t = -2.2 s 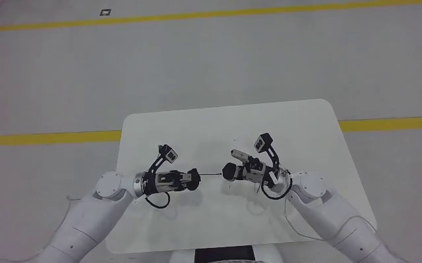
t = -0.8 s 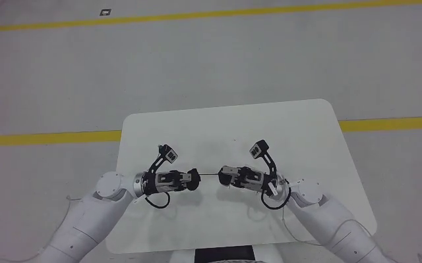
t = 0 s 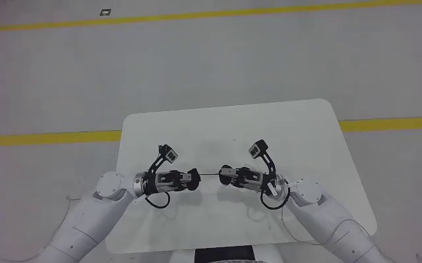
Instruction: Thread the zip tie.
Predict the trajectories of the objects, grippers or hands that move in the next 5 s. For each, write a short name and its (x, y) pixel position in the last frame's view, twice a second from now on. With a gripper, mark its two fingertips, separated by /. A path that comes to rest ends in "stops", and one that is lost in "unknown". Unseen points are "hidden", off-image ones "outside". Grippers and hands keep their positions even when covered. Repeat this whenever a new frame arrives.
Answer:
black zip tie: (207, 174) (207, 174) (207, 174) (207, 174) (207, 172) (208, 170) (208, 170) (209, 174) (205, 178) (200, 180) (199, 182)
robot's left gripper: (200, 178)/(200, 178) (200, 178)/(200, 178) (200, 178)/(200, 178) (200, 178)/(200, 178) (200, 178)/(200, 178) (201, 183)/(193, 172) (200, 185)/(188, 170) (200, 191)/(191, 177) (203, 190)/(194, 175) (204, 191)/(196, 176) (208, 188)/(204, 178)
robot's right gripper: (220, 171)/(219, 172) (219, 170)/(219, 171) (220, 171)/(219, 172) (220, 172)/(219, 173) (220, 173)/(220, 173) (221, 168)/(221, 168) (221, 168)/(221, 168) (222, 171)/(222, 172) (216, 176)/(216, 177) (213, 178)/(213, 178) (212, 179)/(212, 179)

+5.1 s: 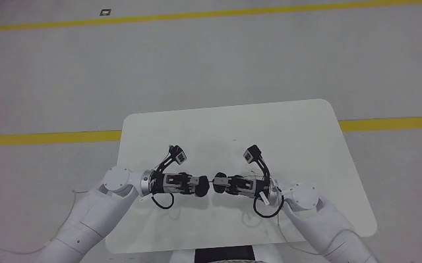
black zip tie: (199, 182) (199, 184) (197, 185) (197, 185) (196, 185) (196, 185) (194, 187) (194, 187) (189, 192) stops
robot's left gripper: (208, 187)/(206, 180) (208, 185)/(208, 183) (209, 185)/(209, 184) (209, 185)/(209, 184) (210, 185)/(210, 185) (209, 185)/(209, 185) (207, 186)/(207, 185) (207, 188)/(207, 188) (202, 194)/(202, 194) stops
robot's right gripper: (212, 180)/(212, 180) (212, 183)/(212, 183) (210, 185)/(210, 185) (209, 186)/(209, 186) (209, 186)/(209, 186) (212, 181)/(212, 184) (224, 175)/(221, 185) (225, 174)/(222, 184) (225, 174)/(222, 184) (221, 174)/(225, 179) (219, 187)/(243, 176)

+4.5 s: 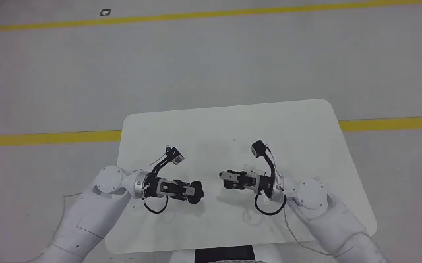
robot's right gripper: (221, 174)/(225, 179) (219, 187)/(243, 176) (222, 189)/(251, 172) (226, 191)/(257, 173) (227, 193)/(259, 178) (227, 185)/(259, 176) (229, 183)/(261, 174) (240, 180)/(255, 176) (245, 181)/(259, 177) (250, 176)/(265, 172) (252, 178)/(262, 176)

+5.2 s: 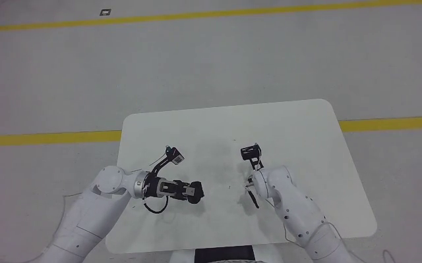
robot's right gripper: (254, 179)/(262, 177) (255, 179)/(262, 177) (254, 180)/(258, 180) (258, 176)/(258, 176) (257, 176)/(257, 176) (257, 175)/(257, 175) (263, 175)/(263, 174) (265, 177)/(265, 177) (267, 175)/(267, 175) stops

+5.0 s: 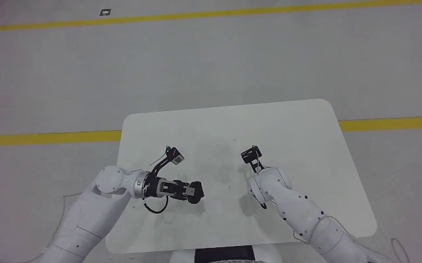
robot's right gripper: (267, 174)/(268, 174) (268, 173)/(268, 173) (267, 175)/(267, 175) (266, 180)/(267, 179) (259, 179)/(266, 177) (261, 176)/(266, 175) (264, 175)/(266, 175) (263, 177)/(267, 176) (264, 175)/(264, 175) (265, 174)/(265, 173) (258, 171)/(259, 171)

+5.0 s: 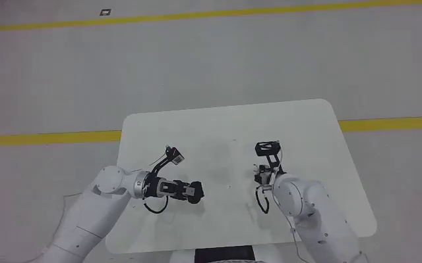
black zip tie: (190, 192) (192, 192) (195, 186) (200, 172) (200, 168) (206, 168) (211, 169) stops
black zip tie: (256, 176) (255, 172) (252, 166) (248, 159) (243, 159) (239, 162) (236, 163) (234, 163) (231, 163) stops
robot's left gripper: (203, 193)/(203, 193) (203, 193)/(203, 193) (208, 183)/(208, 183) (210, 165)/(210, 165) (210, 165)/(210, 165) (218, 163)/(218, 163) (222, 166)/(222, 166) stops
robot's right gripper: (258, 171)/(259, 171) (256, 171)/(257, 171) (249, 159)/(250, 159) (246, 154)/(246, 154) (245, 154)/(245, 154) (245, 151)/(245, 151) (238, 159)/(239, 159) (235, 159)/(235, 159) (234, 158)/(234, 158) stops

